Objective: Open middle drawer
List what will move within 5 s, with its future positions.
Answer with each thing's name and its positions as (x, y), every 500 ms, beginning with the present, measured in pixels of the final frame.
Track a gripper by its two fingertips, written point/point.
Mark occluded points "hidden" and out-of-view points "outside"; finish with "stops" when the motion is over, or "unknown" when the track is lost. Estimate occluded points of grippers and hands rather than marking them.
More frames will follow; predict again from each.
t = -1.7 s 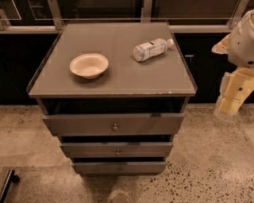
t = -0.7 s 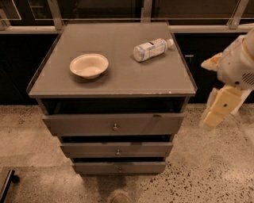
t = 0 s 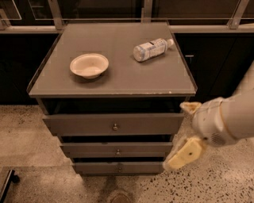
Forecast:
robot gripper: (181, 105)/(166, 167) (163, 135)/(144, 186) (153, 149)/(137, 182) (147, 155)/(139, 170) (143, 161)/(142, 163) (143, 158)/(142, 161) (145, 156)/(144, 159) (146, 156)/(145, 158) (149, 148)/(147, 151) (146, 148)/(144, 150) (144, 145)/(143, 147)

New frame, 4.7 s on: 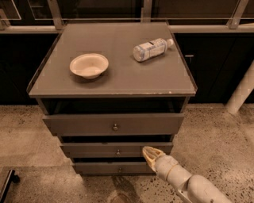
gray drawer with metal knob: (117, 147) (117, 147) (117, 147) (117, 147) (117, 147) (117, 147) (117, 147) (117, 147) (117, 149) (116, 151) (116, 155)
robot gripper: (145, 147)/(143, 150) (144, 144)/(142, 146) (143, 141)/(141, 143) (142, 138)/(140, 140) (142, 138)/(140, 140) (142, 135)/(140, 137) (143, 133)/(141, 135) (143, 133)/(141, 135) (142, 134)/(140, 136) (140, 138)/(139, 140) (140, 143)/(139, 146)

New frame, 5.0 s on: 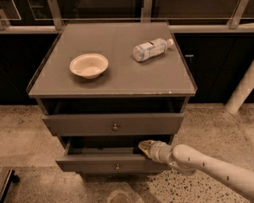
gray drawer with metal knob: (116, 155) (116, 156) (116, 157) (116, 158) (116, 158) (116, 158) (116, 158) (116, 161) (115, 165) (115, 167) (115, 167)
robot gripper: (140, 143)/(139, 146) (139, 147)/(138, 149) (139, 151)/(138, 153) (138, 154)/(137, 156) (139, 150)/(139, 152) (138, 148)/(138, 150) (131, 153)/(130, 155) (129, 158)/(128, 160) (130, 165)/(129, 167) (132, 170)/(131, 172) (137, 162)/(137, 165)

